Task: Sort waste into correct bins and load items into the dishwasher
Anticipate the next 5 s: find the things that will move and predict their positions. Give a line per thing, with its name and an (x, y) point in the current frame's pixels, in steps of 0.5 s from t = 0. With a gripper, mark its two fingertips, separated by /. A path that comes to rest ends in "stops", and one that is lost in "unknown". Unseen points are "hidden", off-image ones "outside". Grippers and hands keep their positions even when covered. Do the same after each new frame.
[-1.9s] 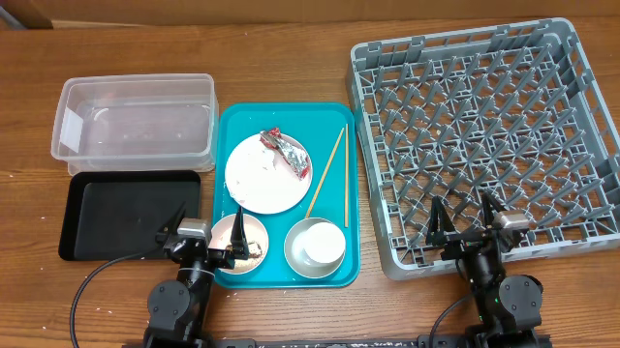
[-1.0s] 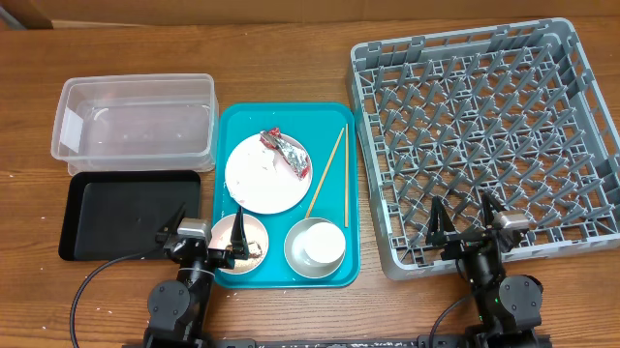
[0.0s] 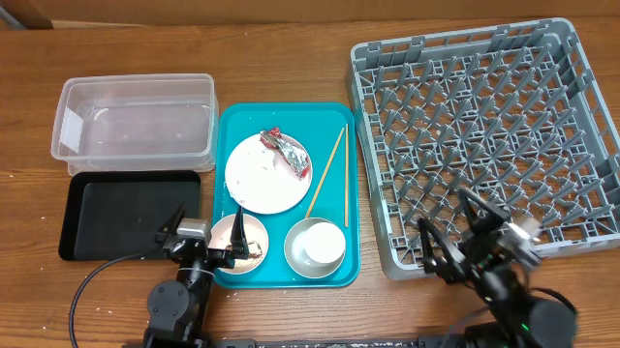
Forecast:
white cup: (324, 243) (324, 243) (324, 243) (324, 243) (326, 240) (316, 201) (309, 173) (309, 154) (329, 158) (384, 173) (416, 199)
robot's left gripper: (188, 203)/(239, 208) (224, 207)/(267, 224) (218, 207)/(266, 207) (256, 232)/(290, 228) (300, 232)/(317, 235) (297, 207)/(298, 207) (287, 158)/(287, 158) (301, 163)/(301, 163) (300, 169)/(305, 156) (251, 177)/(284, 163) (247, 180)/(282, 166)
robot's right gripper: (422, 216)/(461, 187) (402, 189)/(435, 178) (374, 165)/(401, 163) (373, 166)/(398, 164) (373, 166)/(398, 164) (375, 167)/(397, 166) (332, 185)/(349, 162) (317, 181)/(324, 148) (320, 186)/(320, 163) (395, 171)/(421, 171) (395, 203)/(440, 212)

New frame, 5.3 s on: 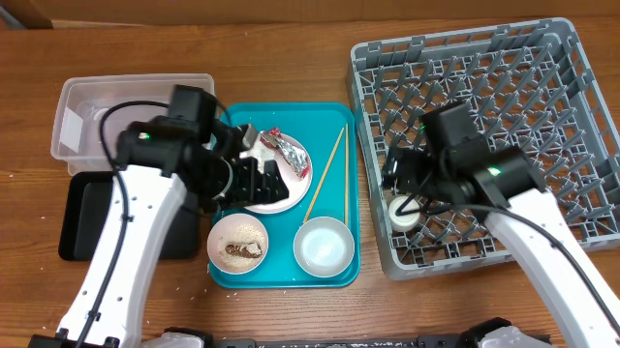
pink bowl: (238, 244) (238, 244) (236, 242) (232, 240) (224, 236) (202, 217) (181, 198) (177, 196) (211, 235) (238, 250) (244, 250)
brown food scrap: (243, 250) (243, 250) (241, 250) (237, 249) (230, 247) (208, 240) (186, 233) (172, 229) hidden (172, 229) (172, 229)
white rice: (242, 246) (242, 246) (240, 244) (236, 243) (228, 241) (204, 232) (180, 223) (166, 217) stops
robot's left gripper: (246, 202)/(287, 194) (253, 241)/(271, 236) (260, 231)/(267, 229) (253, 234)/(263, 232) (255, 239)/(255, 239) (193, 199)/(193, 199) (162, 169)/(162, 169) (162, 172)/(162, 172) (237, 216)/(237, 216) (267, 243)/(270, 243) (252, 192)/(293, 184)
robot's right gripper: (384, 168)/(430, 178) (383, 148)/(428, 156) (381, 152)/(425, 160) (380, 153)/(423, 161) stops

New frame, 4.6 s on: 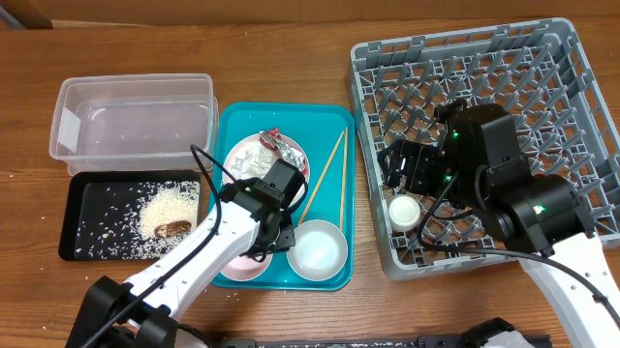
crumpled white napkin: (250, 168) hidden hidden hidden (143, 220) (130, 89) (160, 127) stops
red and silver wrapper: (284, 154) (284, 154) (284, 156) (284, 156) (284, 156) (284, 156) (284, 156) (282, 165) (280, 171) (275, 166) (269, 161)
robot's left gripper: (263, 246)/(275, 244) (243, 177)/(283, 169) (238, 179)/(259, 175) (219, 168)/(220, 168) (141, 215)/(142, 215) (128, 109)/(129, 108) (186, 104)/(210, 91) (273, 149)/(298, 146) (270, 161)/(296, 153) (264, 158)/(297, 148) (273, 167)/(273, 167)

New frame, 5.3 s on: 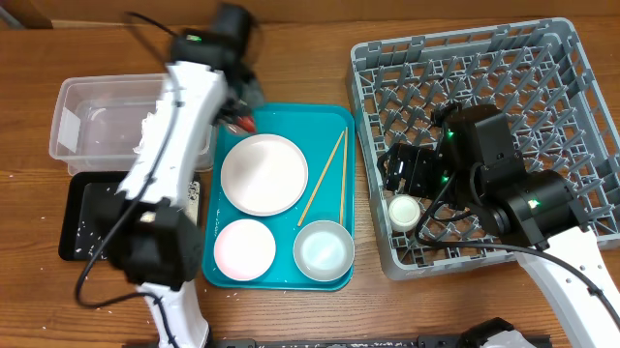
red and silver wrapper: (240, 121) (181, 127) hidden hidden hidden (166, 129) stops
robot's left gripper: (241, 115)/(241, 115) (163, 121)/(191, 106) (159, 146)/(222, 135) (156, 158)/(220, 147) (155, 159)/(220, 149) (138, 143)/(207, 141) (170, 192)/(228, 200) (193, 202)/(244, 211) stops
robot's right gripper: (379, 163)/(425, 170) (378, 163)/(426, 172) (378, 163)/(426, 171) (379, 163)/(426, 172) (379, 163)/(426, 172) (379, 163)/(426, 171) (378, 163)/(426, 172) (378, 163)/(426, 172) (378, 164)/(426, 172) (378, 163)/(426, 171) (317, 189)/(355, 184)

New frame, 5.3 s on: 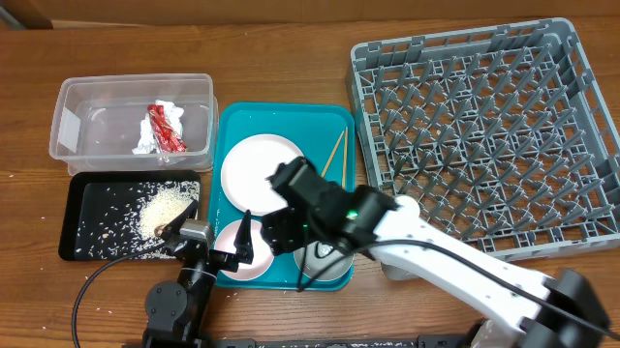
pink bowl: (244, 249) (244, 249) (241, 253) (249, 233) (358, 94) (485, 89) (496, 114) (493, 113) (489, 111) (476, 117) (449, 135)
robot's right gripper: (264, 234)/(296, 220) (261, 239)/(277, 231) (264, 243)/(273, 239) (279, 218)/(280, 218) (406, 105)/(407, 105) (494, 99)/(495, 99) (508, 119)/(509, 119) (496, 115)/(497, 115) (496, 109)/(496, 109) (493, 111)/(493, 111) (442, 125)/(457, 116)

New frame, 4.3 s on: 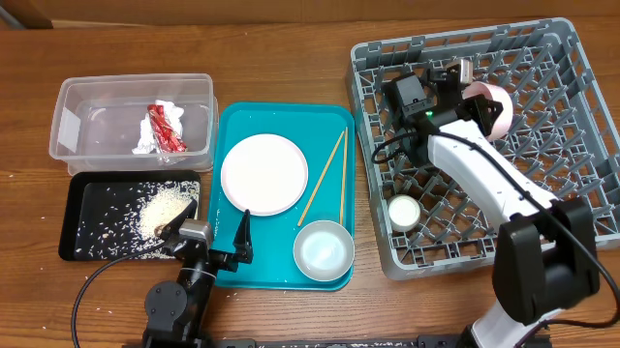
pink bowl: (487, 110) (460, 128) (433, 146) stops
grey bowl: (324, 250) (324, 250) (324, 250) (324, 250) (319, 252) hidden hidden (545, 111) (540, 112) (536, 112) (532, 111)
robot's right gripper: (500, 111)/(500, 111) (468, 116)/(473, 114) (360, 147)/(391, 135) (328, 225)/(349, 209) (335, 236)/(336, 235) (373, 128)/(374, 128) (532, 96)/(533, 96) (567, 123)/(568, 123) (537, 120)/(537, 120) (569, 121)/(569, 121) (544, 119)/(545, 119)

